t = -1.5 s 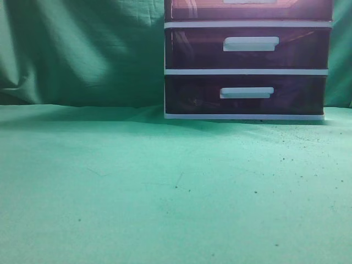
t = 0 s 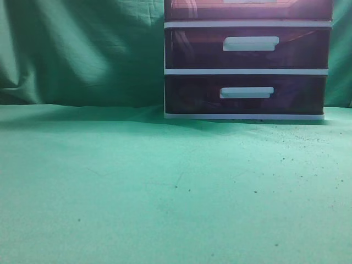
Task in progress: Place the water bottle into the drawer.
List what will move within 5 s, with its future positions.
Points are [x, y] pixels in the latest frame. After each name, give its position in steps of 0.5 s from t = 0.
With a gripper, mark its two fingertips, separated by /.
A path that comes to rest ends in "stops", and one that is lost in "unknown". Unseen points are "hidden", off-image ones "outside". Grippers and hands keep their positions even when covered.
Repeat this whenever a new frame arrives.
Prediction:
translucent purple drawer with white handle: [249, 10] [249, 10] [249, 10] [249, 10] [249, 10] [249, 10] [249, 10] [249, 10] [249, 10] [256, 9] [260, 8]
black gripper: outside outside outside outside outside outside outside outside [257, 24]/[244, 2] [281, 11]/[276, 0] outside

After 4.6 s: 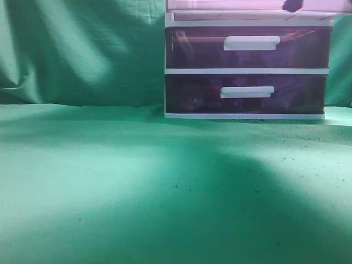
clear water bottle: hidden hidden hidden hidden [207, 2] [210, 3] [213, 3] [240, 2] [267, 2] [254, 3] [244, 7]

